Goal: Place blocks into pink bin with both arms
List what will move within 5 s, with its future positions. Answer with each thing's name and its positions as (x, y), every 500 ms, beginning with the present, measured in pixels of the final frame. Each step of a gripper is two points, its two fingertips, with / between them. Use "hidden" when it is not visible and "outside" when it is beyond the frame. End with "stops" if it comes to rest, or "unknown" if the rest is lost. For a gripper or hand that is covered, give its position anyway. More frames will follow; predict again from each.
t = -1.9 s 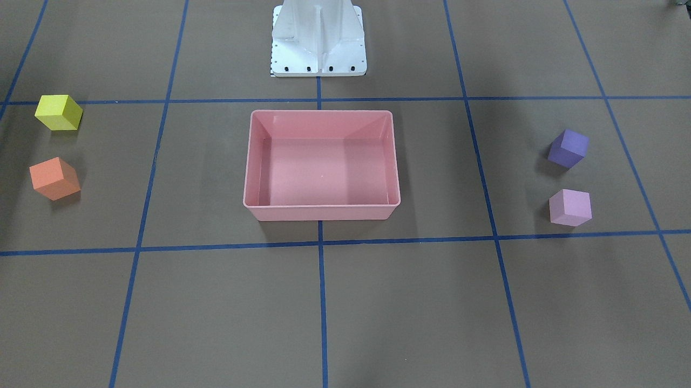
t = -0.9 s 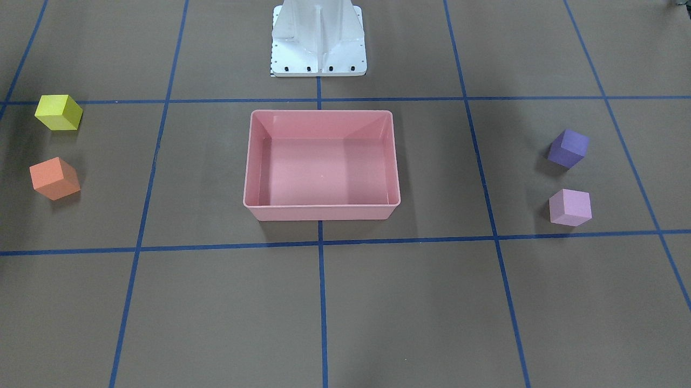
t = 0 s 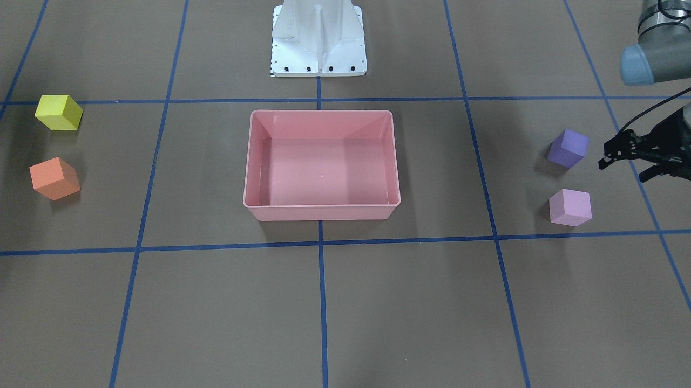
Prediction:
light pink block: (570, 207) (569, 207) (567, 208) (565, 208) (541, 203) (461, 181) (379, 158) (359, 154) (356, 154) stops
robot's left gripper: (641, 179)/(603, 166) (617, 206)/(581, 197) (591, 210)/(555, 204) (575, 209)/(544, 204) (548, 205)/(525, 200) (478, 189)/(453, 186) (380, 156)/(356, 154) (374, 137)/(340, 133) (507, 144)/(462, 135) (643, 163)/(595, 148) (658, 166)/(610, 150)
robot's right gripper: outside outside outside outside outside outside outside (2, 189)/outside (29, 181)/outside (51, 176)/(8, 187) (67, 170)/(25, 182)

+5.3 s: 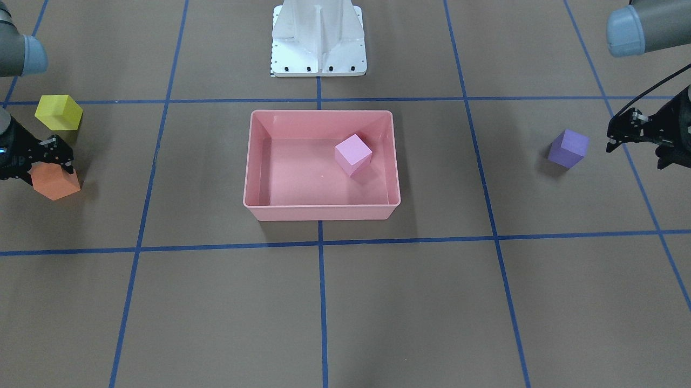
orange block: (55, 179) (78, 188) (131, 176) (201, 156) (257, 150) (262, 158) (267, 166) stops
purple block: (568, 149) (568, 149) (568, 149) (568, 149) (568, 149) (568, 149) (568, 149) (568, 149) (568, 149) (536, 143) (486, 134)
robot's left gripper: (657, 166)/(610, 150) (656, 165)/(609, 150) (660, 166)/(615, 151) (663, 172)/(620, 157) (662, 173)/(619, 158) (662, 167)/(620, 154) (633, 156)/(596, 141) (601, 153)/(567, 138) (588, 154)/(554, 140) (576, 159)/(550, 148) (548, 151)/(526, 141)
robot's right gripper: (71, 172)/(32, 183) (87, 186)/(60, 194) (130, 177)/(99, 182) (223, 152)/(194, 153) (273, 149)/(245, 148) (282, 143)/(238, 143) (239, 158)/(192, 161) (189, 163)/(140, 170) (168, 165)/(118, 173) (152, 166)/(102, 175) (100, 166)/(47, 178)

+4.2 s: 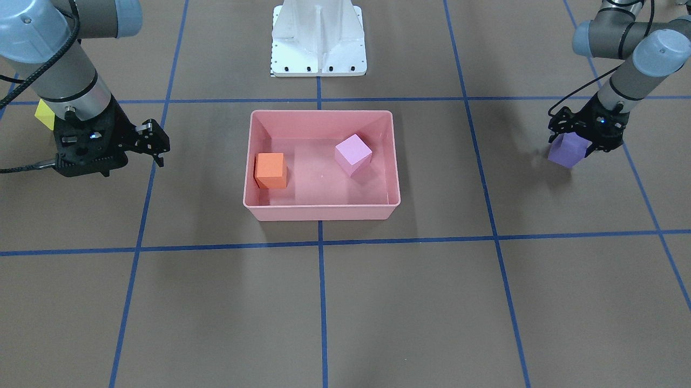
purple block: (568, 149) (518, 140) (468, 131) (416, 122) (341, 124) (318, 134) (302, 140) stops
robot's left gripper: (584, 156)/(551, 142) (568, 158)/(546, 148) (527, 147)/(504, 138) (430, 128)/(404, 121) (348, 128)/(321, 124) (347, 131)/(305, 128) (443, 153)/(401, 145) (549, 173)/(505, 159) (567, 173)/(523, 158) stops
robot's right gripper: (161, 166)/(111, 174) (140, 166)/(90, 176) (80, 165)/(28, 177) (53, 152)/(4, 166) (46, 144)/outside (52, 136)/(7, 147) (55, 128)/(13, 136) (59, 115)/(20, 119) (64, 114)/(26, 116) (69, 117)/(32, 117) (80, 118)/(44, 118)

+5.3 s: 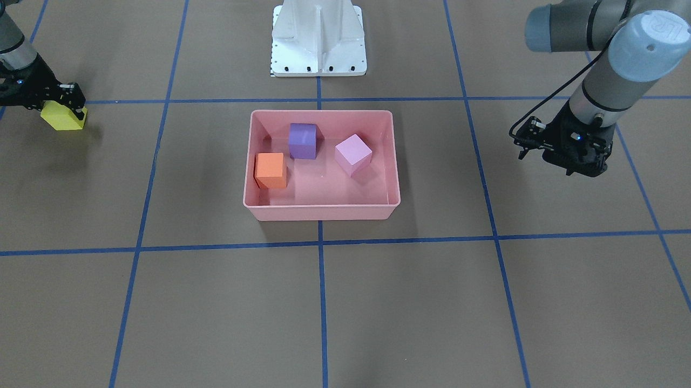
yellow block: (64, 113) (108, 131) (152, 149) (214, 149) (281, 146) (286, 170) (287, 194) stops
robot's left gripper: (565, 173)/(522, 158) (565, 173)/(521, 158) (572, 174)/(528, 159) (634, 187)/(588, 170) outside/(659, 175) outside/(672, 176) outside/(687, 173) outside outside outside outside
robot's right gripper: (82, 120)/(56, 120) (112, 133)/(89, 135) (170, 159)/(143, 158) (230, 150)/(199, 149) (299, 152)/(268, 149) (327, 156)/(288, 153) (319, 158)/(274, 155) (226, 190)/(175, 191) (84, 209)/(25, 218) outside outside

